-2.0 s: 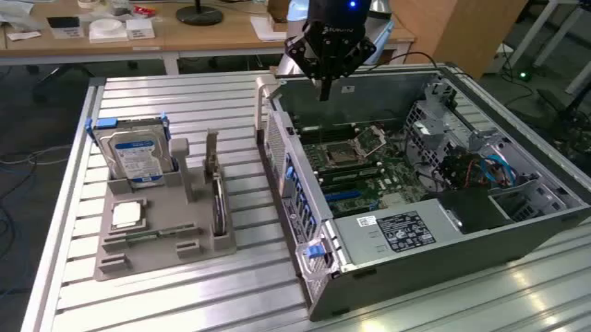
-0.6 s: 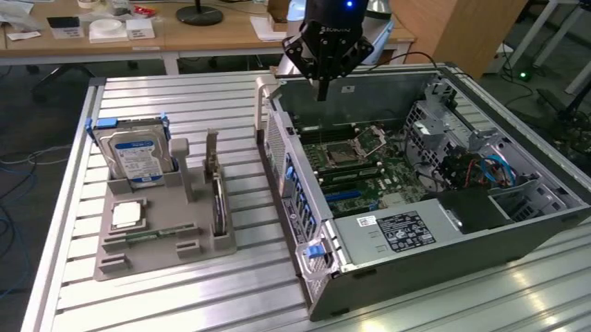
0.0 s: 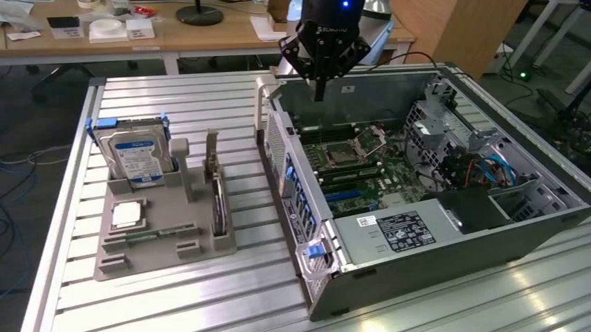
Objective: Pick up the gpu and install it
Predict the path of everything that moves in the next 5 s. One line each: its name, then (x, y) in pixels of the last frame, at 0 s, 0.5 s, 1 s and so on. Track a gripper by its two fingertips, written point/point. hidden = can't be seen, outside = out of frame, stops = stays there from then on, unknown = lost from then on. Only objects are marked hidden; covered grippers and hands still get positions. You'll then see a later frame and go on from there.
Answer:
black two-finger gripper: (317, 101)/(321, 101) (314, 101)/(319, 101) (311, 101)/(316, 101) (308, 101)/(313, 101) (305, 101)/(310, 101) (302, 102)/(307, 102) (299, 102)/(304, 102) (296, 103)/(300, 103) (292, 103)/(297, 103) (288, 103)/(293, 103) (285, 103)/(289, 103)

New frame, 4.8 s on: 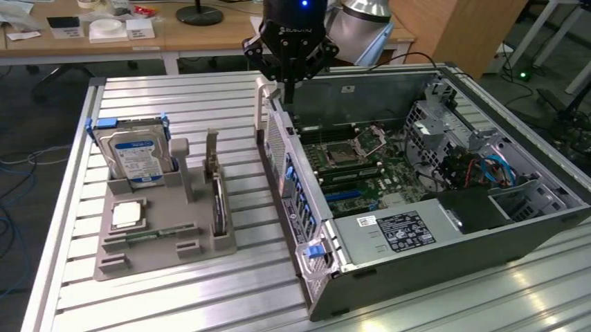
black two-finger gripper: (286, 103)/(291, 103) (282, 104)/(287, 104) (278, 104)/(283, 104) (274, 104)/(279, 104) (270, 105)/(274, 105) (265, 105)/(269, 105) (258, 106)/(263, 106) (251, 106)/(256, 106) (244, 106)/(248, 106) (235, 107)/(240, 107) (227, 108)/(232, 107)

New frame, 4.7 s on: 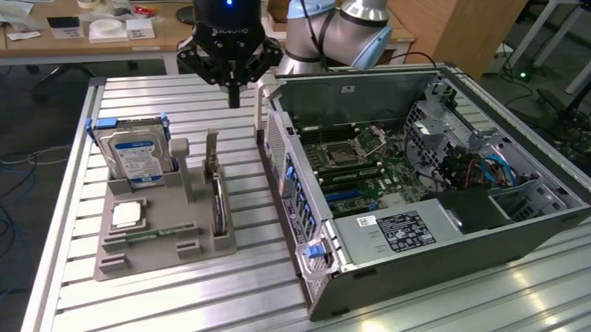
black two-finger gripper: (232, 108)/(236, 107) (224, 109)/(229, 108) (216, 109)/(221, 108) (208, 110)/(214, 109) (200, 111)/(206, 110) (195, 111)/(201, 111) (193, 112)/(199, 111) (193, 112)/(199, 111) (191, 112)/(200, 111) (187, 112)/(204, 111) (180, 112)/(211, 110)

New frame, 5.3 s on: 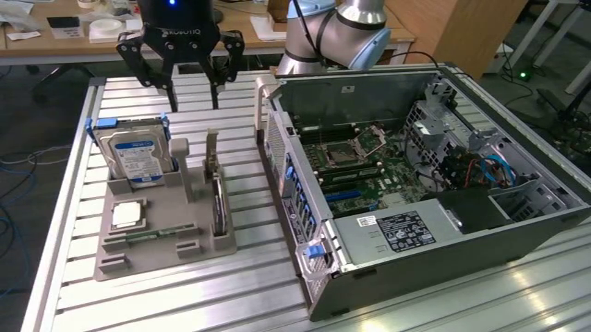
black two-finger gripper: (175, 112)/(215, 109) (175, 114)/(215, 111) (174, 116)/(215, 113) (174, 119)/(214, 115) (174, 121)/(214, 118) (175, 124)/(215, 121) (178, 127)/(219, 123) (183, 129)/(224, 125) (189, 132)/(229, 128) (191, 136)/(230, 132) (192, 141)/(231, 136)

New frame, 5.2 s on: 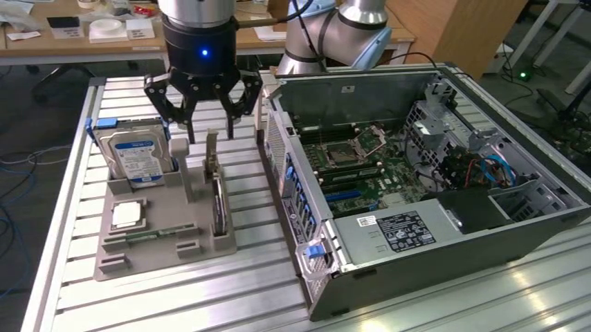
black two-finger gripper: (192, 143)/(231, 138) (193, 147)/(231, 142) (193, 151)/(231, 146) (194, 155)/(232, 150) (195, 159)/(232, 154) (195, 162)/(232, 157) (196, 165)/(232, 160) (196, 168)/(232, 164) (197, 172)/(233, 167) (197, 174)/(233, 169) (198, 177)/(233, 172)

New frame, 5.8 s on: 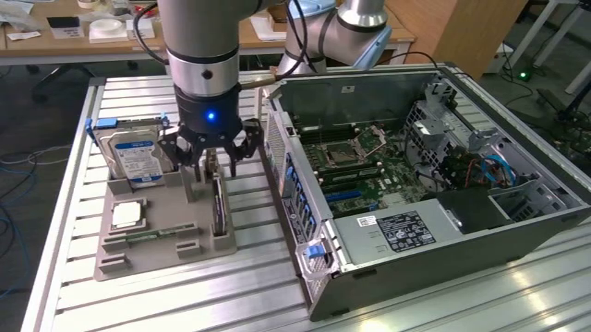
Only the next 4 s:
black two-finger gripper: (199, 182)/(234, 176) (199, 185)/(234, 180) (200, 189)/(234, 183) (200, 192)/(234, 187) (201, 196)/(235, 190) (201, 197)/(235, 192) (202, 199)/(235, 194) (202, 203)/(235, 197) (203, 205)/(235, 200)

